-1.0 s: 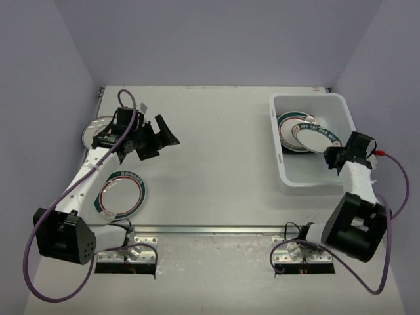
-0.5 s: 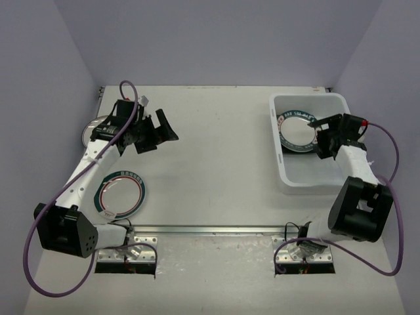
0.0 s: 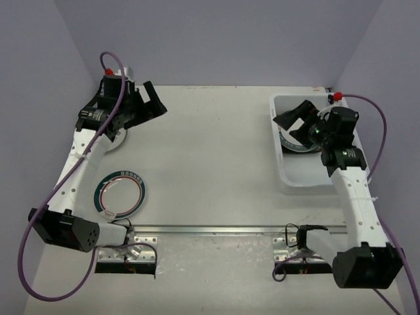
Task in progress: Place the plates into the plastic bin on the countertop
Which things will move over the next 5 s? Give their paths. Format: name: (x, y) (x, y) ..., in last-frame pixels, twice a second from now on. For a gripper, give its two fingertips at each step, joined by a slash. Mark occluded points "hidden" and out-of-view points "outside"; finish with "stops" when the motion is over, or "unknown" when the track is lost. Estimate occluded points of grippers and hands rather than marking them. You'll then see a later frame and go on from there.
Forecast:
white plate with green and red rim: (119, 195) (119, 195) (119, 195) (163, 171) (286, 103) (304, 132) (300, 130) stops
white plate with red characters: (104, 134) (104, 134) (104, 134) (104, 134) (104, 134) (104, 134) (104, 134) (104, 134) (104, 134) (104, 134) (111, 128)
robot's left gripper: (144, 118)/(166, 110) (121, 94)/(145, 81) (117, 105)/(141, 92) (120, 120)/(144, 108) (146, 140)/(166, 131) (151, 140)/(171, 132) (150, 149)/(171, 141) (123, 150)/(137, 131) (101, 167)/(105, 147) (102, 159)/(104, 145) (109, 145)/(109, 144)
robot's right gripper: (276, 119)/(290, 132) (164, 180)/(178, 178) (139, 189)/(144, 190) (158, 179)/(158, 179) (317, 130)/(317, 130) (312, 141)/(312, 144) (295, 123)/(305, 142) (269, 117)/(284, 128) (259, 141)/(266, 149) (259, 141)/(266, 149) (260, 135)/(268, 144)

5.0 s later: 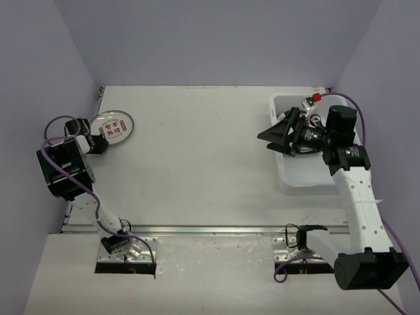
white plate with red characters: (111, 128) (167, 129) (228, 131) (249, 127) (290, 127) (308, 130) (301, 129) stops
robot's left gripper: (108, 145)/(108, 145) (160, 124)/(160, 124) (209, 138)/(209, 138) (212, 136)/(214, 133) (185, 124)/(202, 119) (178, 144)/(196, 141) (158, 135)/(178, 131) (147, 116)/(169, 111) (119, 96)/(147, 92) (111, 116)/(141, 112) (110, 120)/(140, 116)
robot's right gripper: (259, 136)/(267, 145) (261, 125)/(272, 134) (258, 127)/(269, 133) (258, 135)/(258, 135) (314, 144)/(314, 144) (315, 132)/(316, 145) (307, 131)/(317, 150) (298, 119)/(316, 132) (306, 117)/(332, 121) (300, 136)/(329, 133) (301, 143)/(331, 140)

